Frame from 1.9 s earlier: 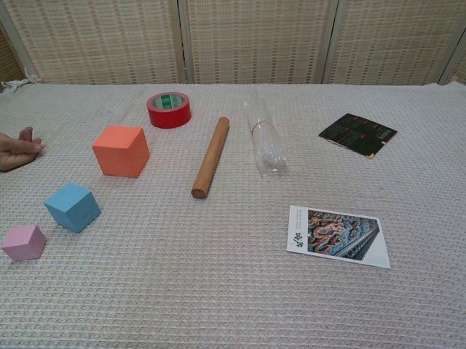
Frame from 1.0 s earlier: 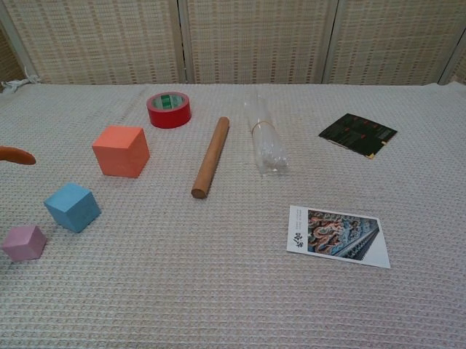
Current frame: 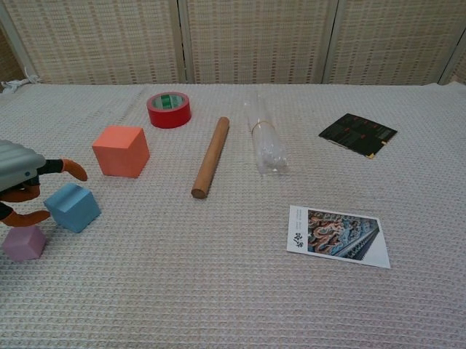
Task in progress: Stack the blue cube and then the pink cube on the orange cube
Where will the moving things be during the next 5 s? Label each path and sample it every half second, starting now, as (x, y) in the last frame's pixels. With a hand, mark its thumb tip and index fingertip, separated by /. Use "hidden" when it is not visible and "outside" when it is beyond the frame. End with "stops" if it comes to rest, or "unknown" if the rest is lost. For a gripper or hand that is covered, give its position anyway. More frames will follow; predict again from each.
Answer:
blue cube: (72, 207) (79, 199) (62, 160) (80, 129) (107, 119) (127, 121) (118, 123) stops
robot hand: (49, 214)/(85, 180) (63, 206)/(89, 177) (46, 167)/(70, 138) (68, 133)/(87, 107) (97, 122)/(114, 99) (118, 124)/(133, 103) (110, 125)/(124, 104) (106, 126)/(121, 104) (106, 127)/(125, 100) (71, 161)/(103, 123) (33, 236)/(71, 188)

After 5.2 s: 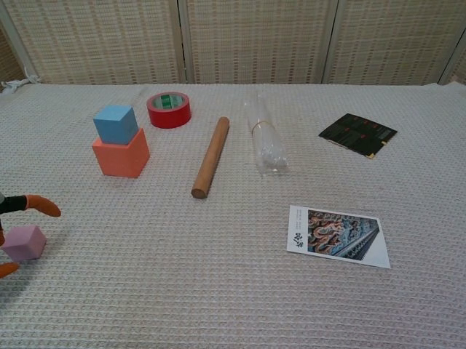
pink cube: (24, 243) (24, 243) (19, 238) (16, 189) (57, 103) (83, 96) (96, 96) (107, 97) (111, 99) (109, 100) (109, 103)
robot hand: (17, 266)/(59, 215) (12, 258)/(39, 222) (12, 249)/(28, 222) (8, 198)/(27, 174) (49, 108)/(68, 89) (77, 100)/(93, 83) (91, 100)/(106, 84) (101, 100)/(116, 84) (105, 103)/(120, 87) (103, 103)/(121, 85) (103, 104)/(130, 81)

